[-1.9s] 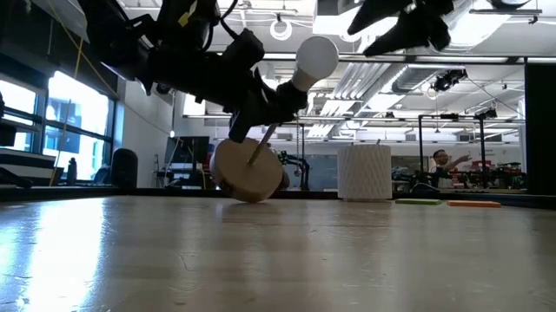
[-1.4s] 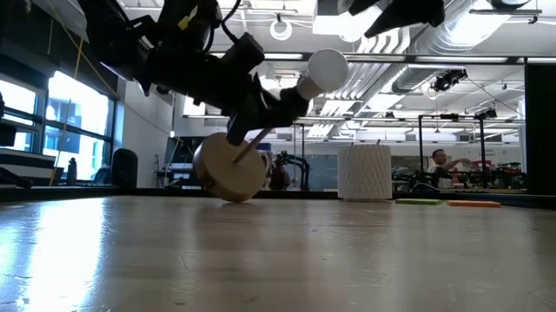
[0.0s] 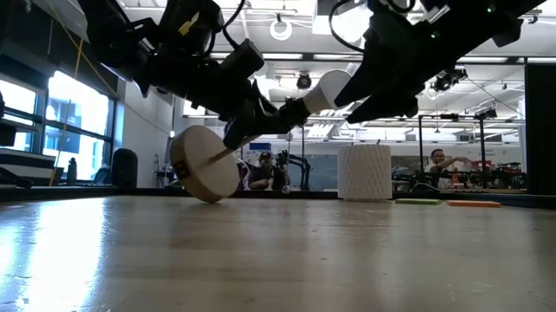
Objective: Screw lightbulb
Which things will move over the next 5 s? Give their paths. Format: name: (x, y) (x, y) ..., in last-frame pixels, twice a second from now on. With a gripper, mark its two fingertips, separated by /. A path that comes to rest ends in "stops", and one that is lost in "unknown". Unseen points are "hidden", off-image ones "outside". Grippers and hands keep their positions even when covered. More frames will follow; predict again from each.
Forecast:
table lamp with round wooden base: (228, 152) (231, 151) (231, 151) (225, 150) (220, 150) (215, 150) (214, 153) (212, 157) (226, 151) (230, 139) (235, 127)
white lightbulb: (332, 92) (329, 85) (329, 84) (337, 89) (345, 93) (352, 101) (350, 119) (348, 138) (342, 91) (322, 48) (303, 9)
robot's left gripper: (285, 120)/(287, 130) (285, 119)/(288, 129) (286, 120)/(288, 130) (291, 125)/(291, 135) (290, 140)/(287, 147) (289, 140)/(286, 147) (278, 160)/(274, 168) (277, 159)/(275, 164) (284, 140)/(284, 141) (278, 98)/(278, 98) (277, 100)/(276, 100)
robot's right gripper: (335, 105)/(347, 121) (320, 85)/(333, 101) (322, 90)/(331, 96) (339, 103)/(329, 77) (359, 122)/(339, 87) (357, 117)/(348, 92) (378, 119)/(377, 121) (404, 135)/(414, 155) (362, 58)/(369, 85) outside/(361, 6) (386, 57)/(395, 76)

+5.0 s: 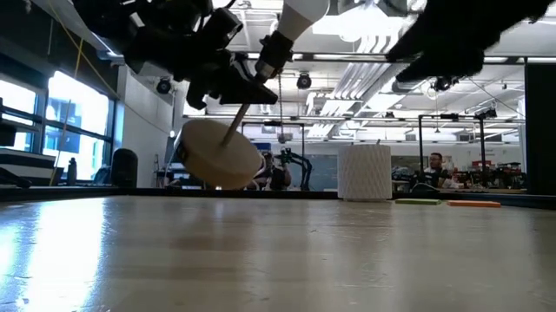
table lamp with round wooden base: (235, 127) (236, 127) (235, 129) (233, 133) (231, 135) (230, 136) (229, 136) (228, 137) (227, 139) stops
white lightbulb: (303, 9) (294, 19) (292, 23) (294, 24) (295, 25) (295, 26) stops
robot's left gripper: (277, 100)/(276, 100) (274, 96)/(274, 97) (272, 102)/(272, 102) (272, 105)/(272, 106) (271, 107)/(271, 107) (271, 107)/(271, 107) (271, 108)/(270, 109) (270, 110)/(269, 111) (268, 113)/(268, 113) stops
robot's right gripper: (386, 57)/(395, 76) outside/(392, 11) (346, 4)/(355, 28) outside outside outside/(321, 1) (290, 10)/(306, 25) (286, 16)/(298, 33) (305, 35)/(286, 11) (308, 21)/(292, 8) outside/(317, 15)

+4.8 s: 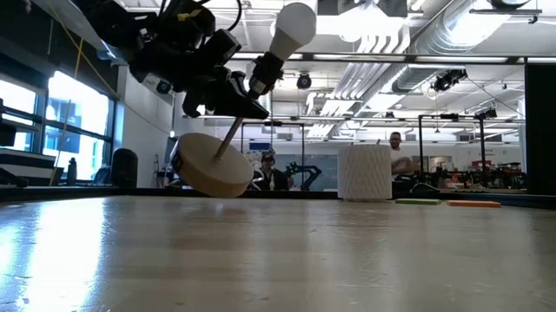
white lightbulb: (294, 29) (294, 31) (294, 32) (294, 33) (294, 33) (294, 35) (295, 39) (297, 41) (292, 34) (283, 29) (284, 37)
robot's right gripper: outside outside/(312, 28) (288, 16)/(301, 43) (287, 27)/(295, 41) (298, 23)/outside (294, 1)/(311, 24) (286, 19)/(307, 41) (287, 37)/(298, 45) (289, 16)/outside outside/(304, 1) (284, 17)/(302, 34)

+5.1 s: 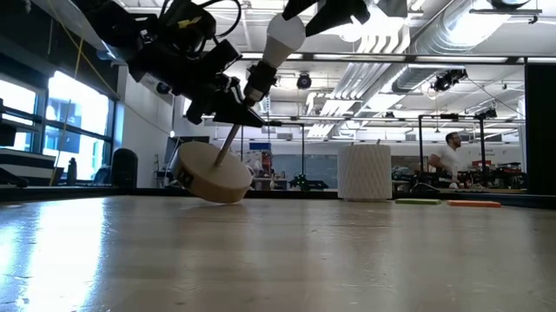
table lamp with round wooden base: (225, 149) (224, 150) (224, 150) (224, 150) (219, 149) (212, 146) (217, 149) stops
white lightbulb: (284, 38) (284, 39) (284, 35) (285, 36) (290, 45) (299, 56) (290, 42) (288, 42) (289, 43) (284, 36) (284, 36)
robot's right gripper: (284, 21)/(301, 36) (290, 37)/(286, 31) (300, 2)/outside outside/(298, 19) (283, 24)/(295, 38) (298, 34)/(281, 8) (299, 4)/(309, 14) (290, 29)/(300, 41) (304, 46)/(286, 24) outside (292, 14)/(302, 25)

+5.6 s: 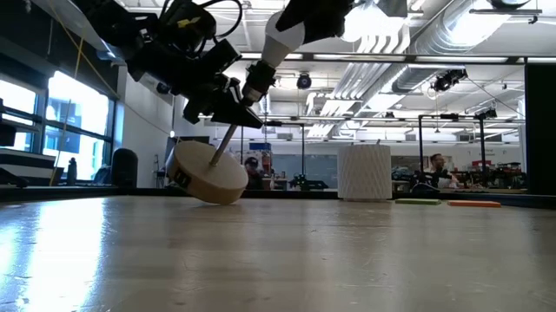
white lightbulb: (283, 37) (284, 38) (285, 38) (286, 39) (288, 45) (293, 48) stops
robot's right gripper: (277, 31)/(287, 46) (275, 30)/(284, 41) outside/(292, 14) outside/(292, 14) (286, 22)/(294, 36) (289, 41)/(291, 43) (299, 28)/(276, 10) (296, 20)/(311, 30) (296, 41)/(302, 50) (308, 42)/(288, 27) (313, 19)/(322, 23)

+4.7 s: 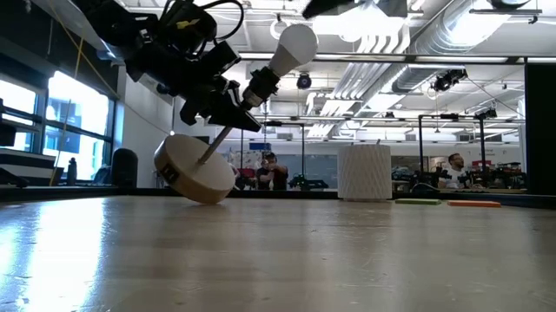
table lamp with round wooden base: (213, 147) (212, 147) (212, 147) (214, 145) (216, 138) (209, 136) (200, 140) (197, 143) stops
white lightbulb: (294, 49) (294, 50) (293, 50) (293, 44) (297, 31) (297, 23) (292, 32) (291, 44) (294, 53) stops
robot's left gripper: (259, 129)/(259, 130) (259, 129)/(259, 130) (258, 130)/(258, 130) (260, 128)/(260, 128) (261, 124)/(261, 125) (258, 124)/(258, 124) (251, 129)/(250, 129) (249, 132)/(249, 132) (250, 137)/(250, 137) stops
robot's right gripper: (303, 19)/(287, 2) (304, 25)/(317, 36) (286, 42)/(298, 54) (290, 32)/(298, 43) (298, 19)/(301, 29) (313, 26)/(288, 5) (308, 44)/(277, 17) (318, 51)/(286, 20) (330, 34)/(337, 43) (293, 43)/(309, 69) (297, 40)/(310, 59)

